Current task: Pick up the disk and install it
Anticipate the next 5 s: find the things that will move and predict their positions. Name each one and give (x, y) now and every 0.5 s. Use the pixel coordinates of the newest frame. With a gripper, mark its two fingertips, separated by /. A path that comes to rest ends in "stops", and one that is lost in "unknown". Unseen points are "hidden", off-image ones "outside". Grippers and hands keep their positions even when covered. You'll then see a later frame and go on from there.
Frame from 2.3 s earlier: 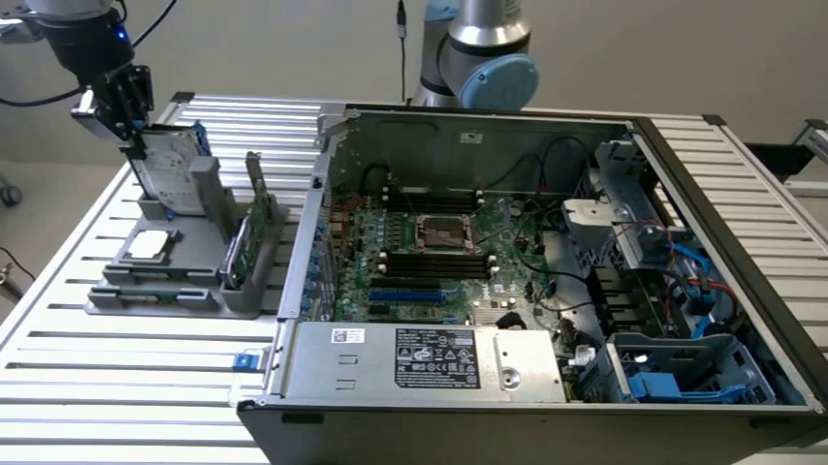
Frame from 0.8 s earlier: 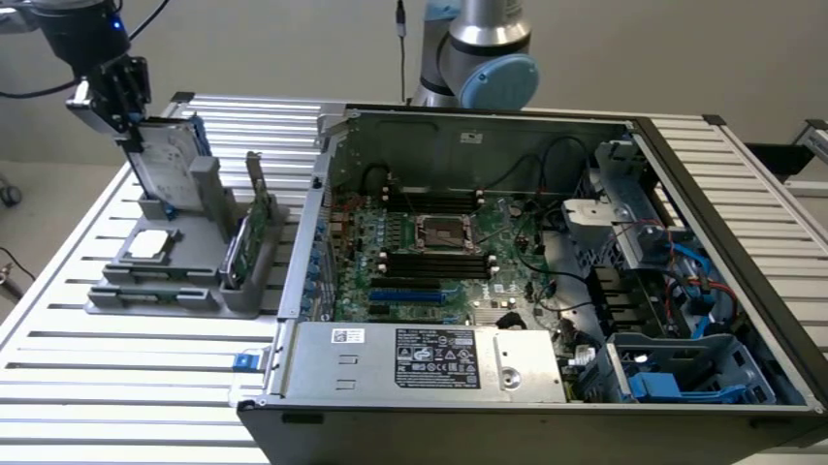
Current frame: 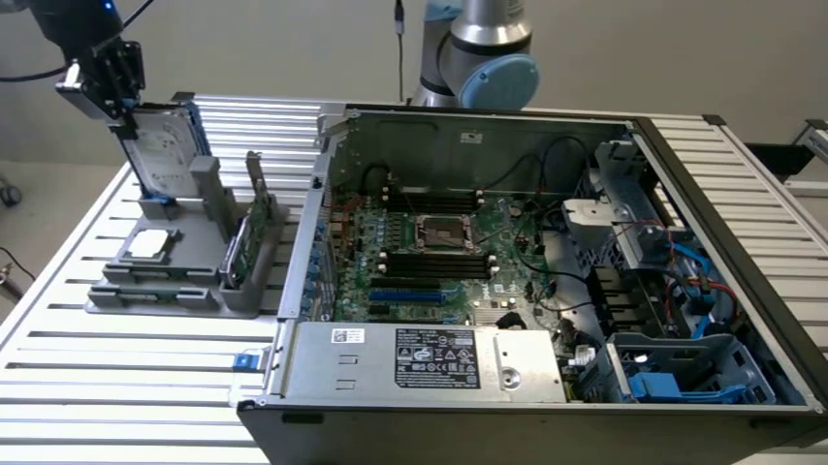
hard disk in blue caddy: (167, 154) (161, 142) (154, 126) (148, 109) (146, 93) (149, 77) (157, 60) (168, 44) (183, 33) (199, 28) (217, 26)
gripper: (141, 131)/(133, 141) (134, 118)/(126, 127) (126, 102)/(118, 112) (118, 86)/(109, 95) (111, 68)/(101, 77) (110, 50)/(100, 59) (119, 31)/(109, 40) (128, 12)/(118, 21) outside/(129, 3) outside outside

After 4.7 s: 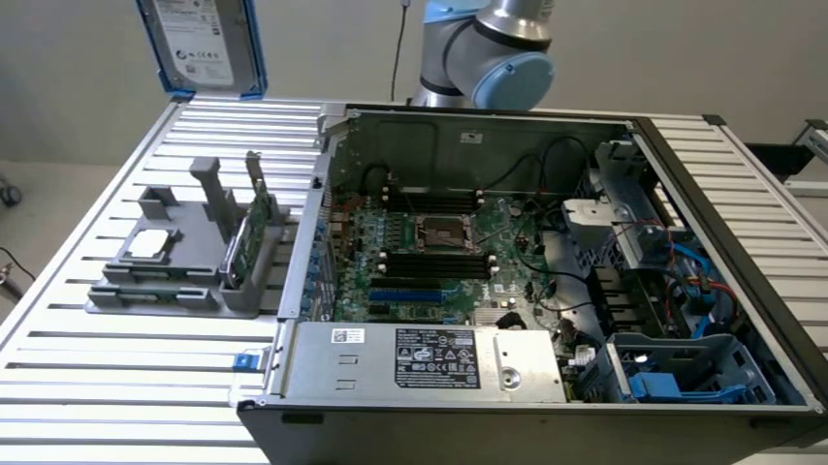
hard disk in blue caddy: (206, 26) (224, 26) (242, 26) (263, 27) (284, 29) (304, 31) (326, 35) (348, 39) (372, 44) (395, 48) (418, 52)
gripper: outside outside outside outside outside outside/(262, 1) outside/(286, 3) outside/(311, 6) (338, 1)/(335, 10) (363, 5)/(361, 15) (385, 11)/(384, 21)

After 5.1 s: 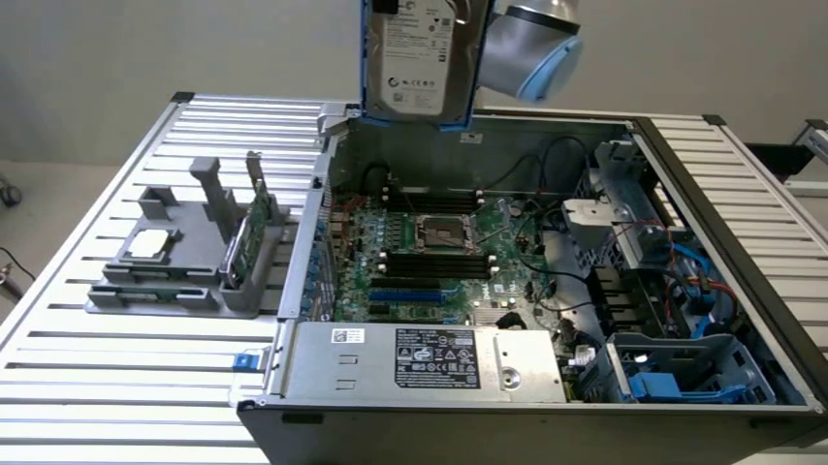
hard disk in blue caddy: (423, 53) (444, 59) (465, 66) (485, 72) (505, 79) (524, 87) (542, 95) (560, 102) (578, 110) (595, 121) (613, 133)
gripper: (389, 12)/(388, 22) (409, 18)/(409, 29) (429, 25)/(430, 35) (450, 31)/(452, 43) (470, 39)/(473, 51) (487, 47)/(491, 60) (502, 56)/(507, 70) (517, 67)/(523, 81) (533, 77)/(540, 93) (548, 88)/(557, 105) (565, 100)/(575, 118)

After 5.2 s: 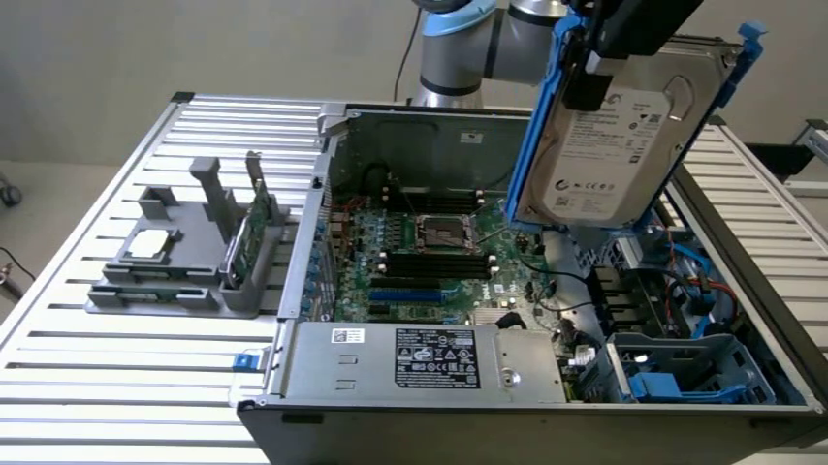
hard disk in blue caddy: (620, 138) (640, 151) (664, 166) (688, 180) (715, 192) (742, 204) (769, 216) (780, 229) (780, 242) (780, 256) (772, 266)
gripper: (572, 105)/(582, 124) (590, 118)/(602, 138) (611, 131)/(624, 153) (638, 143)/(653, 166) (670, 153)/(688, 178) (704, 163)/(725, 189) (735, 175)/(759, 203) (757, 195)/(782, 224) (759, 214)/(784, 243) (749, 224)/(773, 254) (740, 234)/(762, 264)

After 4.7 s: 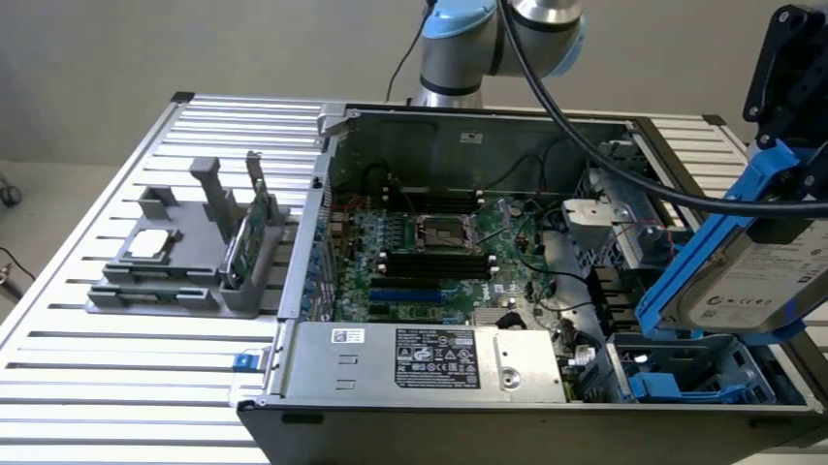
hard disk in blue caddy: (780, 261) (767, 270) (760, 276) (756, 279) (756, 279) (756, 279) (756, 279) (756, 279) (750, 282) (744, 285) (739, 289)
gripper: (745, 228)/(768, 258) (736, 237)/(758, 267) (729, 244)/(749, 273) (730, 245)/(750, 274) (730, 245)/(751, 274) (731, 245)/(751, 274) (731, 245)/(752, 274) (731, 246)/(751, 275) (724, 254)/(743, 283) stops

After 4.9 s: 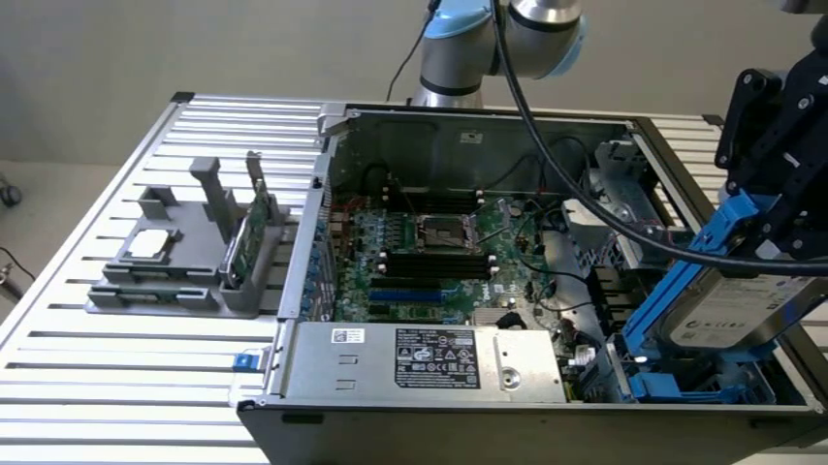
hard disk in blue caddy: (740, 288) (736, 292) (732, 296) (729, 298) (726, 301) (724, 303) (722, 305) (719, 307) (717, 309) stops
gripper: (720, 258)/(739, 287) (718, 262)/(737, 291) (715, 266)/(734, 295) (712, 270)/(730, 298) (711, 272)/(729, 300) (710, 274)/(728, 302) (708, 276)/(725, 304) (706, 278)/(723, 306) (702, 282)/(719, 310) (700, 284)/(716, 312) (697, 285)/(713, 313)

